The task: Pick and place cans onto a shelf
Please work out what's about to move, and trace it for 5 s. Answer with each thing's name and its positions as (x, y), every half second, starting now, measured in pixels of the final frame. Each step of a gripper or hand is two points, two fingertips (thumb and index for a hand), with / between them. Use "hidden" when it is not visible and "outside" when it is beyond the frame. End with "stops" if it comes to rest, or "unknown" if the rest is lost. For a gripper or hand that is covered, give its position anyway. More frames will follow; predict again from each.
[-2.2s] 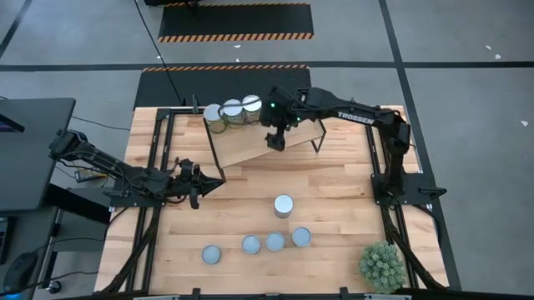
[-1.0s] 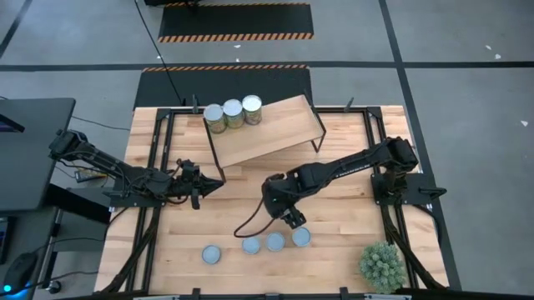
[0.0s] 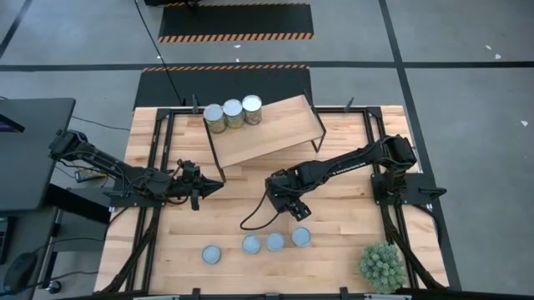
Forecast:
tall can with blue and yellow label: hidden hidden (280, 159) (284, 139) (284, 129) (284, 118) (285, 107) (285, 106) (285, 106) (284, 106) (278, 105)
human hand: outside outside outside outside outside outside (314, 282)/(320, 268) (327, 278)/(336, 266) (342, 272)/(352, 264) (350, 273)/(361, 267) (331, 269)/(341, 261)
robot's right gripper: (289, 209)/(281, 194) (286, 193)/(279, 177) (282, 165)/(278, 148) (285, 144)/(283, 127) (281, 112)/(282, 96) (283, 111)/(284, 95) (281, 113)/(282, 95) (278, 103)/(280, 85) (291, 92)/(299, 75) (299, 99)/(309, 85) (288, 101)/(295, 87)

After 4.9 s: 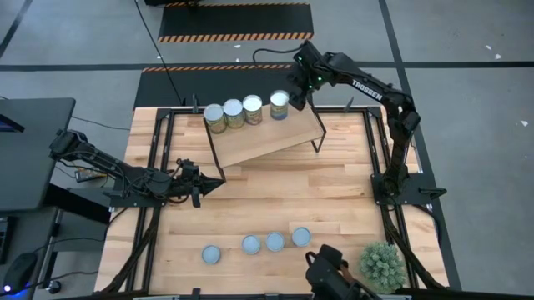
human hand: (333, 270)/(344, 262) (323, 264)/(331, 255) (322, 266)/(330, 257) (323, 270)/(331, 261) (328, 277)/(337, 268) (336, 286)/(346, 278) outside outside outside outside outside
robot's left gripper: (224, 181)/(224, 181) (224, 181)/(224, 181) (224, 181)/(224, 181) (224, 181)/(224, 181) (224, 181)/(224, 181) (223, 177)/(223, 178) (225, 184)/(225, 185) (219, 209)/(219, 209) (221, 233)/(221, 234) (228, 242)/(228, 248) (216, 248)/(216, 258)
robot's right gripper: (289, 101)/(297, 87) (281, 95)/(287, 80) (289, 103)/(295, 89) (282, 104)/(288, 89) (283, 102)/(289, 87) (290, 101)/(297, 86) (287, 128)/(291, 112) (281, 162)/(286, 145) (278, 194)/(282, 173) (282, 233)/(284, 210) (290, 252)/(292, 226)

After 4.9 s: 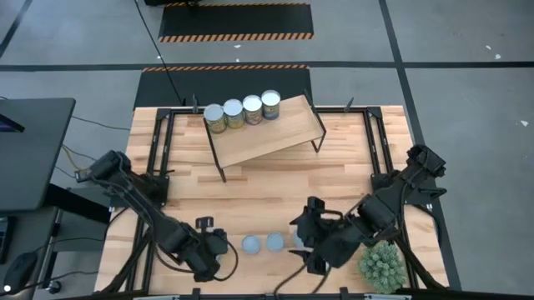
short silver can: (211, 254) (211, 254) (211, 254) (211, 254) hidden hidden hidden hidden (229, 232) (236, 205) (244, 172)
robot's left gripper: (217, 246)/(218, 255) (211, 246)/(211, 269) (206, 243)/(209, 264) (201, 249)/(204, 270) (205, 239)/(208, 258) (209, 241)/(210, 253) (210, 245)/(210, 248) (209, 243)/(209, 243) (222, 228)/(222, 228) (244, 204)/(244, 204) (246, 163)/(246, 163)

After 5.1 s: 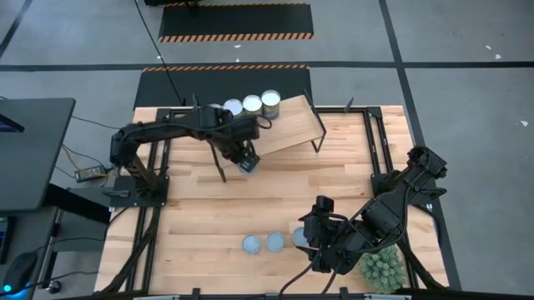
short silver can: (246, 166) (229, 153) (225, 153) (225, 153) (224, 152) (224, 152) (224, 152) (224, 152) hidden hidden hidden
robot's left gripper: (242, 159)/(242, 159) (224, 145)/(224, 145) (220, 144)/(220, 144) (221, 143)/(222, 143) (223, 142)/(223, 143) (223, 142)/(223, 143) (223, 138)/(223, 143) (226, 144)/(227, 153) (221, 151)/(220, 159) (226, 149)/(224, 157) (227, 147)/(226, 155)
robot's right gripper: (297, 247)/(300, 221) (295, 247)/(298, 221) (293, 248)/(297, 222) (292, 249)/(296, 223) (291, 250)/(295, 224) (290, 249)/(294, 223) (289, 249)/(293, 224) (289, 248)/(292, 222) stops

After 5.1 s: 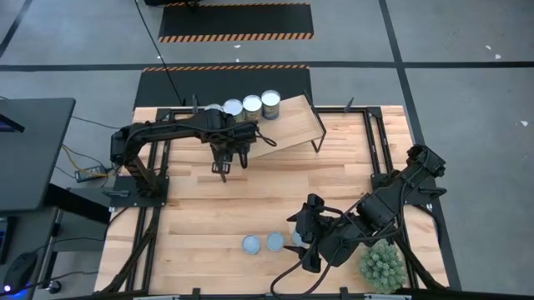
robot's left gripper: (228, 147)/(227, 155) (229, 146)/(229, 154) (228, 150)/(229, 153) (228, 153)/(229, 154) (231, 156)/(232, 156) (233, 150)/(239, 153) (230, 150)/(235, 156) (229, 151)/(228, 159) (224, 152)/(223, 160) stops

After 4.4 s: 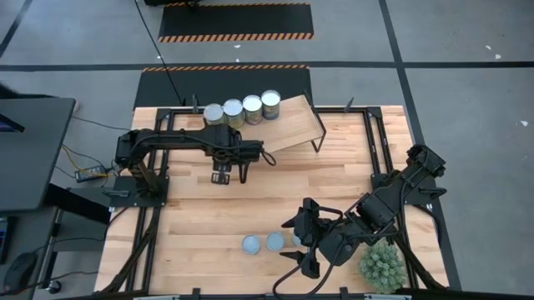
robot's left gripper: (224, 154)/(223, 162) (222, 155)/(224, 162) (224, 153)/(228, 160) (226, 153)/(228, 157) (227, 155)/(227, 156) (227, 153)/(228, 153) (232, 152)/(233, 153) (231, 150)/(235, 153) (229, 151)/(233, 156) (225, 149)/(229, 156) (236, 185)/(237, 194)
robot's right gripper: (280, 254)/(283, 227) (280, 254)/(283, 227) (280, 254)/(282, 228) (280, 254)/(282, 228) (280, 255)/(282, 228) (279, 255)/(282, 228) (280, 255)/(282, 228) (280, 255)/(282, 228) (280, 255)/(282, 228) (282, 256)/(283, 229) (292, 252)/(293, 226)

